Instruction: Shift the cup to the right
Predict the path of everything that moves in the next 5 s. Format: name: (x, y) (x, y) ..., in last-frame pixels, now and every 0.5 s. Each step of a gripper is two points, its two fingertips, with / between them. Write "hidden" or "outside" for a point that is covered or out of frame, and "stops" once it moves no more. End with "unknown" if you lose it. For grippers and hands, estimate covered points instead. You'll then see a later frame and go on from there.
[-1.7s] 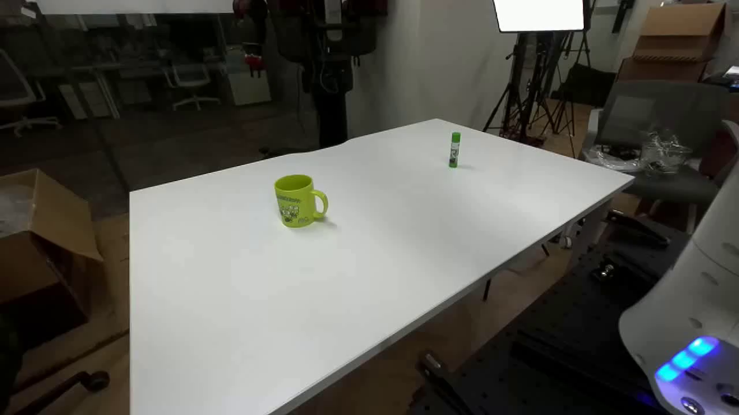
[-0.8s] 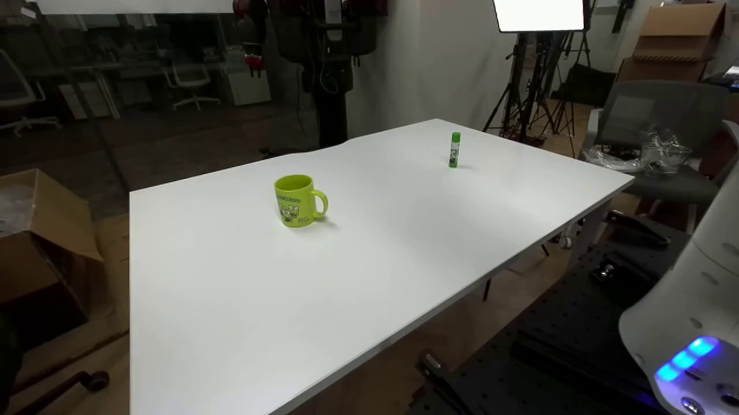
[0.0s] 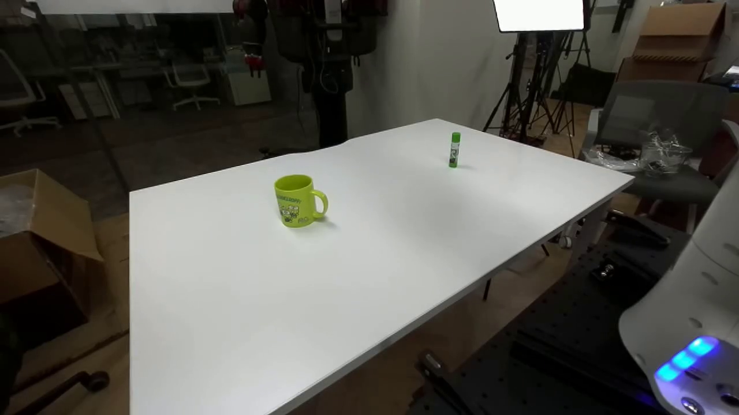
gripper: outside (456, 3)/(421, 4) (445, 52)/(418, 56) (430, 78)/(410, 85) (398, 76)/(376, 88) (386, 87)/(368, 99) (348, 116)/(334, 127) (360, 125)/(348, 140) (355, 132)/(344, 147) (320, 137)/(309, 153) (313, 144)/(303, 160)

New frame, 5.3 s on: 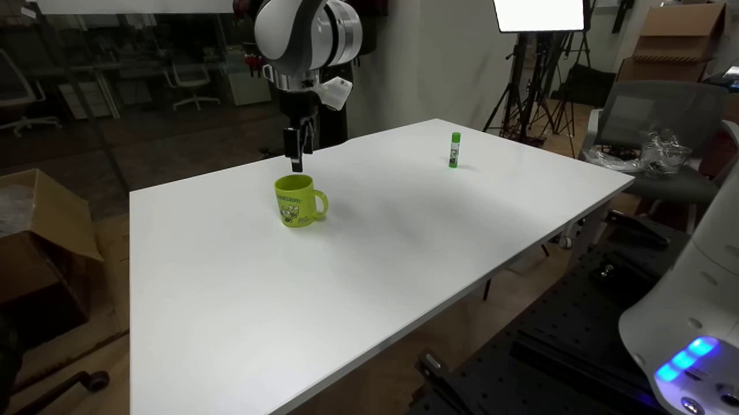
green cartoon mug: (299, 201) (299, 201) (299, 201) (303, 201) (304, 201) (307, 196) (314, 192) (321, 188) (379, 173) (431, 171) (434, 172)
gripper: (307, 152)/(298, 169) (302, 163)/(293, 181) (310, 161)/(302, 178) (316, 169)/(309, 185) (312, 176)/(307, 190) (307, 183)/(305, 189) (304, 185)/(303, 186) (318, 179)/(318, 181) (377, 164)/(376, 165) (434, 160)/(433, 162) (444, 148)/(435, 157)

